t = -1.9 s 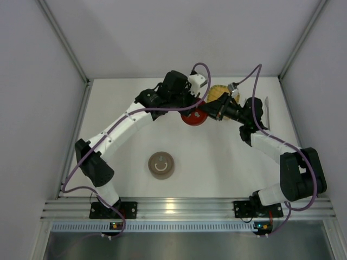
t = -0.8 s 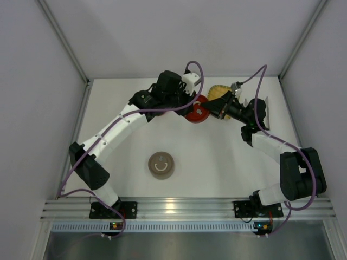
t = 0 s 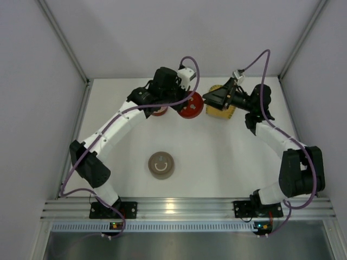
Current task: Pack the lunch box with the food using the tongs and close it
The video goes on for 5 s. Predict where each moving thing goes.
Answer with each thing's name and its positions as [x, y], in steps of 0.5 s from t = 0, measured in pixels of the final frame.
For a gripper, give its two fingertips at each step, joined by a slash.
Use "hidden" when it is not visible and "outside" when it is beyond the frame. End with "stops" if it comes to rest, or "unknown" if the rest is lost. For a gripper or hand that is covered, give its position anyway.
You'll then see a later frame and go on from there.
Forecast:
red round lid: [190, 105] [164, 89] [159, 97] [158, 99] [157, 102] [157, 102] [159, 104] [171, 113] [198, 145] [202, 156] [202, 157]
red round lunch box: [157, 106] [157, 106] [157, 106] [157, 106] [157, 106] [157, 106] [159, 107] [171, 116] [198, 147] [202, 157] [202, 159]
robot's left gripper: [186, 103]/[187, 103] [163, 88]/[163, 88] [157, 96]/[158, 96] [155, 97]/[155, 97] [155, 99]/[155, 99] [155, 101]/[155, 101] [157, 102]/[158, 102] [174, 113]/[174, 113] [199, 145]/[199, 145] [201, 156]/[201, 157] [201, 159]/[201, 160]
robot's right gripper: [203, 96]/[204, 101] [229, 96]/[235, 98] [228, 104]/[234, 106] [228, 105]/[233, 107] [228, 106]/[233, 108] [228, 107]/[233, 109] [227, 107]/[233, 109] [228, 111]/[233, 112] [254, 106]/[261, 111] [252, 110]/[259, 114] [251, 113]/[258, 117]

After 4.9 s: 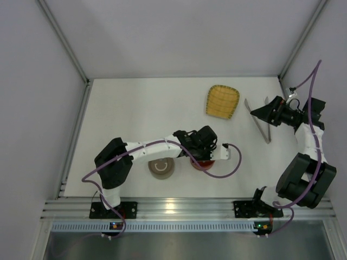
red round lid: [202, 157] [201, 159] [200, 160] [195, 165] [192, 172] [190, 173] [190, 173] [190, 173] [190, 173] [190, 172] [190, 166]
red round lunch box: [202, 159] [201, 160] [200, 161] [195, 167] [192, 173] [190, 175] [190, 175] [190, 175] [190, 175] [190, 175] [190, 168]
robot's left gripper: [201, 159]/[201, 160] [201, 159]/[201, 160] [199, 161]/[199, 162] [193, 167]/[193, 168] [190, 167]/[189, 174] [185, 167]/[184, 175] [186, 157]/[186, 166] [185, 149]/[187, 157] [190, 156]/[192, 163] [190, 156]/[192, 161] [187, 147]/[190, 154]
robot's right gripper: [251, 112]/[258, 116] [250, 114]/[257, 118] [250, 115]/[256, 119] [250, 115]/[256, 119] [247, 118]/[253, 122] [246, 119]/[251, 123] [245, 120]/[250, 124] [241, 124]/[247, 125] stops

